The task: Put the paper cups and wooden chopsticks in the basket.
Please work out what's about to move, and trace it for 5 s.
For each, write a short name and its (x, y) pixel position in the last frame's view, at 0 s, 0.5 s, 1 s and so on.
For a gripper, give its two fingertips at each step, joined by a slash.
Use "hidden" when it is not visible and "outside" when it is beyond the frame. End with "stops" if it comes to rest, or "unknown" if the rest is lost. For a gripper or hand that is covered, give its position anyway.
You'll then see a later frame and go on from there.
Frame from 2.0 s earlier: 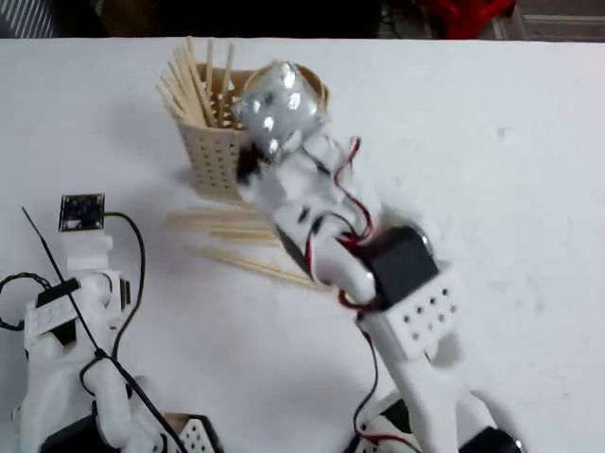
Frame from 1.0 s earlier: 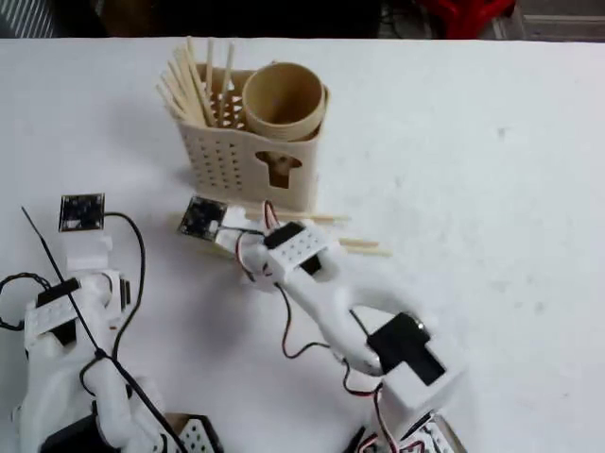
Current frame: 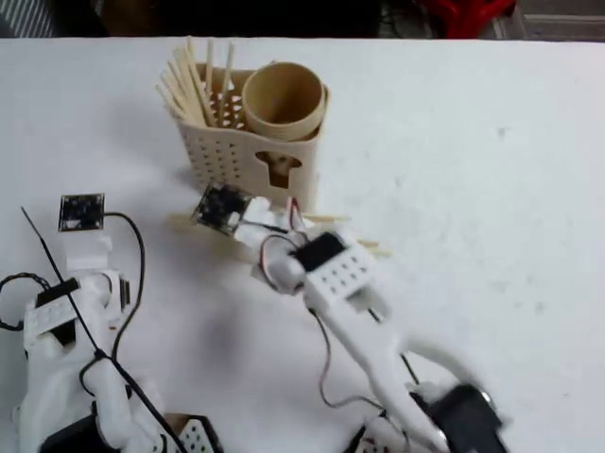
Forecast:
wooden chopstick: (286, 256) (223, 122) (197, 73) (203, 75) (204, 107) (199, 115) stops
wooden chopstick: (280, 270) (280, 270) (280, 270) (280, 270) (280, 270) (280, 270) (279, 271) (278, 272) (282, 256) (292, 206) (236, 106)
right gripper: (263, 245)/(268, 240) (210, 117)/(218, 110) (159, 28)/(175, 24) (172, 15)/(197, 14) (192, 60)/(217, 54) (247, 207)/(263, 193) (256, 277)/(265, 262) (254, 269)/(257, 263) (258, 247)/(262, 241) (264, 187)/(269, 181) (208, 80)/(217, 74)

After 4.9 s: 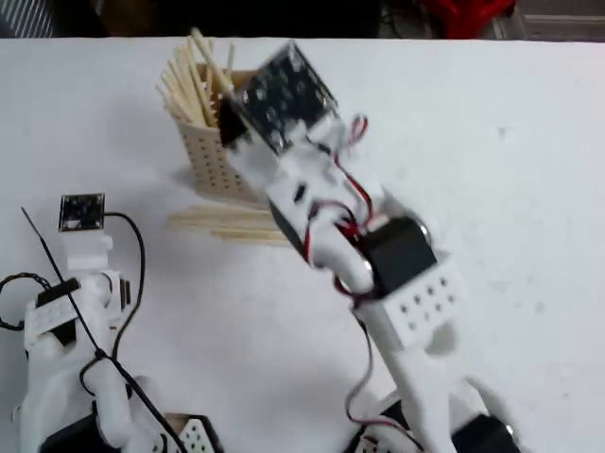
wooden chopstick: (248, 115) (189, 72) (185, 68) (195, 114) stops
right gripper: (226, 97)/(234, 92) (135, 9)/(146, 3) (133, 13)/(147, 4) (205, 115)/(221, 100) (297, 223)/(311, 207) (346, 251)/(359, 234) (342, 241)/(357, 226) (330, 253)/(342, 236) (322, 268)/(329, 250) (328, 243)/(341, 230) (338, 229)/(355, 224)

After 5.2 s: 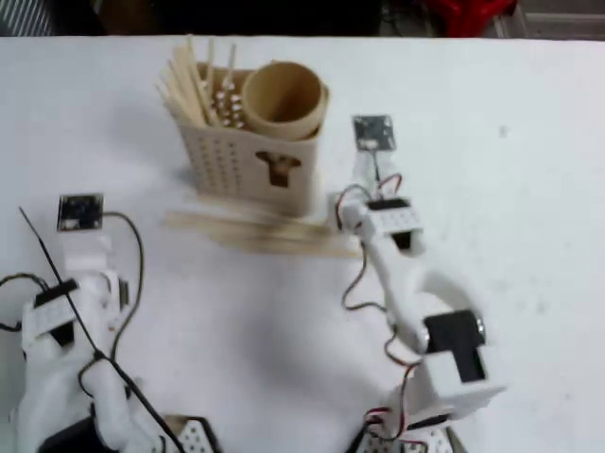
beige perforated basket: (251, 140) (251, 140) (241, 144) (231, 148) (229, 149) (229, 149) (229, 149) (230, 154) (260, 150) (290, 147) (303, 146)
stack of brown paper cups: (283, 109) (283, 109) (268, 115) (253, 121) (251, 123) (251, 123) (251, 123) (262, 125) (294, 121) (326, 118) (339, 117)
bundle of wooden chopsticks: (200, 109) (200, 109) (191, 109) (182, 109) (180, 109) (180, 109) (180, 109) (181, 119) (218, 117) (255, 116) (269, 114)
wooden chopstick: (199, 115) (199, 115) (190, 114) (181, 113) (180, 112) (180, 112) (180, 112) (181, 122) (217, 120) (254, 119) (267, 117)
wooden chopstick: (196, 117) (196, 117) (186, 116) (177, 115) (175, 115) (175, 115) (175, 115) (176, 126) (213, 124) (250, 122) (264, 120)
wooden chopstick: (308, 250) (302, 254) (302, 265) (302, 276) stops
wooden chopstick: (283, 243) (278, 246) (278, 256) (278, 265) stops
wooden chopstick: (239, 231) (240, 234) (241, 240) (241, 247) stops
wooden chopstick: (246, 226) (246, 226) (246, 232) (246, 238) stops
wooden chopstick: (269, 215) (260, 219) (260, 228) (259, 237) (259, 239) (259, 239) (259, 239) (268, 243) stops
right gripper: (342, 226)/(360, 224) (322, 229)/(339, 225) (326, 226)/(344, 220) (329, 222)/(348, 216) (297, 162)/(322, 160) (263, 106)/(294, 109) (259, 126)/(287, 133) (288, 138)/(301, 142) (301, 130)/(313, 131) (313, 121)/(325, 120) (308, 148)/(320, 143)

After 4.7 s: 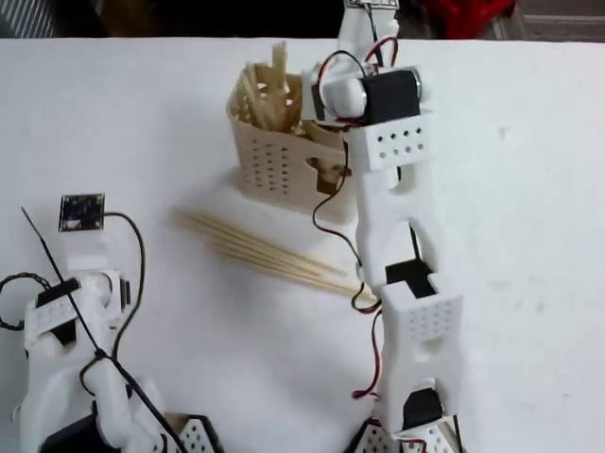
wooden chopstick: (302, 278) (302, 278) (302, 278) (302, 278) (302, 278) (296, 285) (304, 279) (244, 108) (262, 76) (259, 72) (261, 126)
right gripper: (318, 118)/(330, 116) (302, 168)/(313, 161) (285, 218)/(297, 205) (269, 268)/(280, 250) (273, 291)/(280, 274) (273, 280)/(276, 275) (277, 265)/(281, 260) (227, 89)/(237, 84) (233, 8)/(246, 5) (228, 16)/(249, 14) (237, 109)/(257, 97)

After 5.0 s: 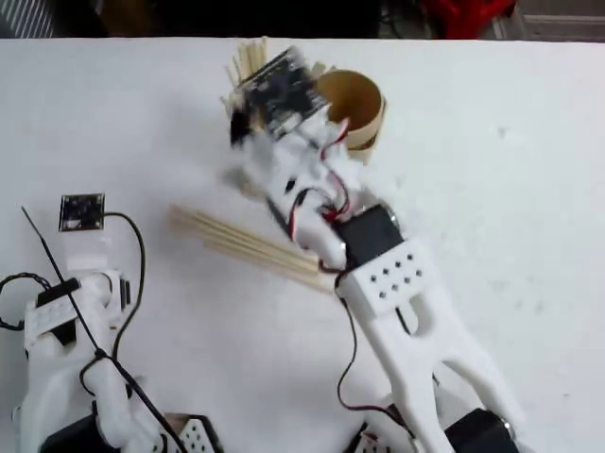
beige perforated basket: (304, 146) (304, 146) (304, 146) (304, 146) (304, 146) (304, 146) (304, 146) (304, 146) (304, 146) (301, 168) (302, 184)
stack of brown paper cups: (341, 117) (341, 117) (341, 117) (341, 117) (341, 117) (341, 117) (341, 117) (341, 117) (341, 117) (333, 172) (329, 221)
bundle of wooden chopsticks: (265, 110) (265, 110) (265, 110) (265, 110) (265, 110) (265, 110) (265, 110) (265, 110) (265, 110) (259, 157) (255, 200)
wooden chopstick: (263, 114) (263, 114) (263, 114) (263, 114) (263, 114) (263, 114) (263, 114) (263, 114) (263, 114) (257, 159) (252, 200)
wooden chopstick: (260, 119) (260, 119) (260, 119) (260, 119) (260, 119) (260, 119) (260, 119) (260, 119) (260, 119) (253, 161) (248, 200)
wooden chopstick: (261, 126) (259, 129) (259, 130) (259, 130) (259, 130) (259, 130) (259, 130) (259, 130) (259, 130) (252, 169) (248, 204)
wooden chopstick: (278, 267) (278, 267) (275, 268) (270, 273) (287, 247) (289, 176) (278, 81) (270, 62) (265, 99) (260, 156) (259, 200)
wooden chopstick: (241, 248) (241, 248) (240, 253) (236, 262) (235, 269) stops
right gripper: (237, 109)/(257, 97) (237, 237)/(251, 219) (237, 263)/(247, 248) (237, 260)/(242, 252) (248, 217)/(255, 210) (250, 131)/(261, 126) (244, 23)/(259, 21) (238, 2)/(254, 0) (236, 22)/(256, 14) (238, 142)/(255, 128) (249, 243)/(261, 225)

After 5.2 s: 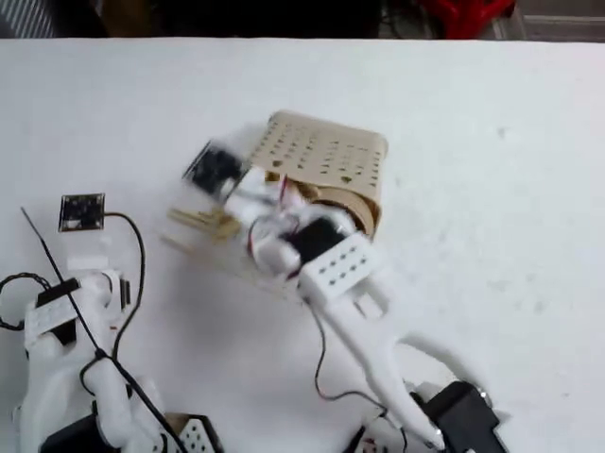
beige perforated basket: (311, 176) (315, 151) (314, 151) (307, 171) (306, 224) (306, 226) (306, 226) (305, 221) (302, 215) (299, 215) (297, 214)
stack of brown paper cups: (337, 210) (348, 168) (346, 166) (338, 191) (330, 326) (332, 332) (332, 332) (326, 328) (319, 323) (321, 327) (322, 329)
bundle of wooden chopsticks: (259, 192) (275, 165) (278, 165) (274, 189) (258, 294) (258, 304) (259, 304) (258, 300) (256, 295) stops
wooden chopstick: (256, 192) (272, 165) (275, 165) (271, 189) (255, 294) (255, 304) (255, 304) (254, 300) (252, 295) stops
wooden chopstick: (251, 192) (267, 165) (270, 165) (266, 189) (247, 292) (246, 302) (247, 302) (246, 298) (244, 294) stops
wooden chopstick: (251, 196) (267, 170) (269, 170) (265, 193) (240, 291) (240, 302) (241, 302) (239, 298) (237, 294) stops
wooden chopstick: (263, 192) (278, 166) (282, 166) (278, 191) (268, 311) (268, 328) (268, 328) (267, 324) (264, 319) stops
wooden chopstick: (246, 241) (246, 241) (246, 241) (246, 241) (237, 253) stops
right gripper: (264, 215)/(276, 198) (296, 137)/(306, 129) (316, 87)/(331, 77) (323, 45)/(346, 28) (359, 113)/(391, 89) (378, 197)/(411, 166) (372, 282)/(402, 240) (359, 303)/(382, 260) (344, 286)/(359, 249) (340, 287)/(356, 255) (337, 288)/(353, 260)

